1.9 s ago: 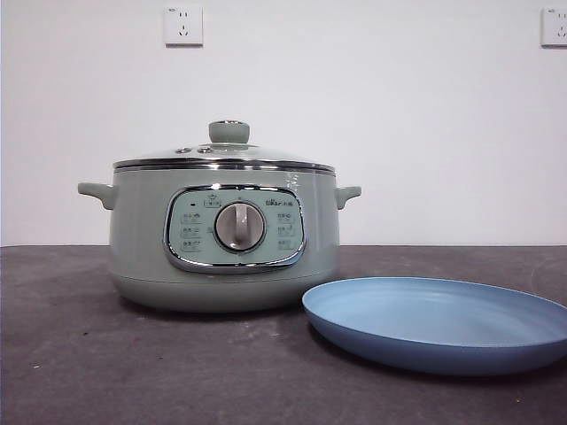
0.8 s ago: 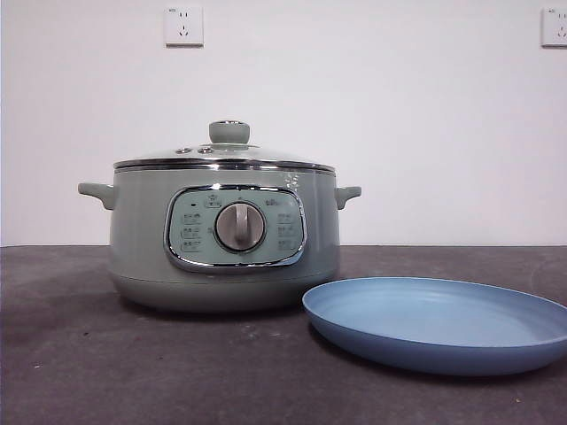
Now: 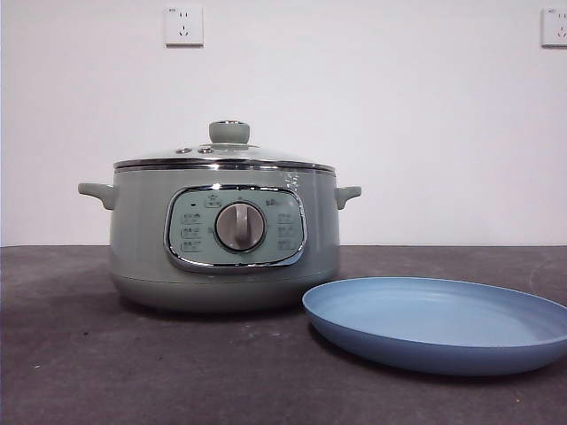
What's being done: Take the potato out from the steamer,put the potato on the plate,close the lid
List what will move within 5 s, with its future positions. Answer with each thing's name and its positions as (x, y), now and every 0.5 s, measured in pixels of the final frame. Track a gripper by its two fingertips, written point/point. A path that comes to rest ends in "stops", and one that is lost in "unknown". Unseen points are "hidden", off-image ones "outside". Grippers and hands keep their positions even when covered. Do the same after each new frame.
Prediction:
glass steamer lid: (225, 153) (225, 153) (225, 153) (225, 153) (225, 153) (225, 153) (225, 150) (182, 85) (127, 8) hidden hidden
left gripper: outside outside (78, 7)/(120, 0) (156, 52)/(202, 29) (207, 123)/(252, 104) (217, 139)/(252, 129) (218, 137)/(247, 132) (217, 131)/(245, 125) outside outside outside
right gripper: outside outside outside outside outside outside outside outside (354, 11)/(404, 67) (230, 65)/(297, 111) (193, 155)/(265, 174)

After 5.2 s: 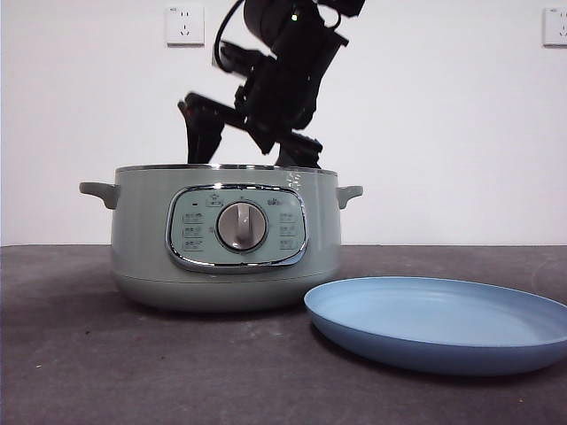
glass steamer lid: hidden hidden hidden hidden hidden hidden hidden hidden (124, 0) (173, 33) (207, 98)
orange-brown potato: hidden hidden hidden (346, 1) (413, 75) (434, 234) (452, 296) (450, 299) stops
right gripper: (190, 188)/(264, 197) (187, 220)/(261, 226) (243, 142)/(293, 145) (310, 13)/(365, 13) (374, 72)/(449, 60) (393, 234)/(464, 223) (408, 293)/(477, 282) (405, 296)/(475, 286) (390, 264)/(478, 269) (412, 96)/(488, 117) (452, 0)/(515, 26)

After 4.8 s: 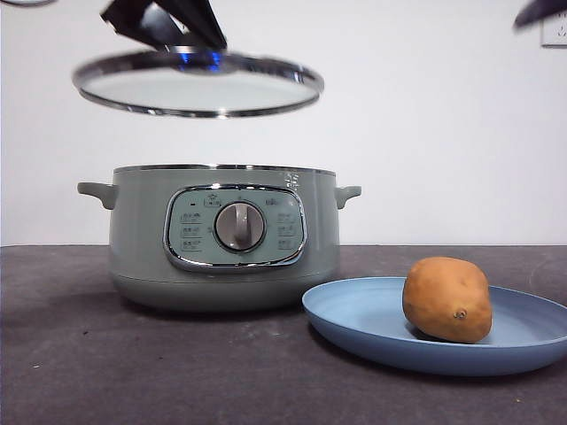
glass steamer lid: (198, 74) (216, 127) (220, 148) (223, 151) stops
left gripper: (182, 51)/(224, 47) (211, 110)/(241, 105) (215, 138)/(244, 133) (219, 142)/(248, 136) (211, 126)/(251, 113) outside outside outside outside outside outside

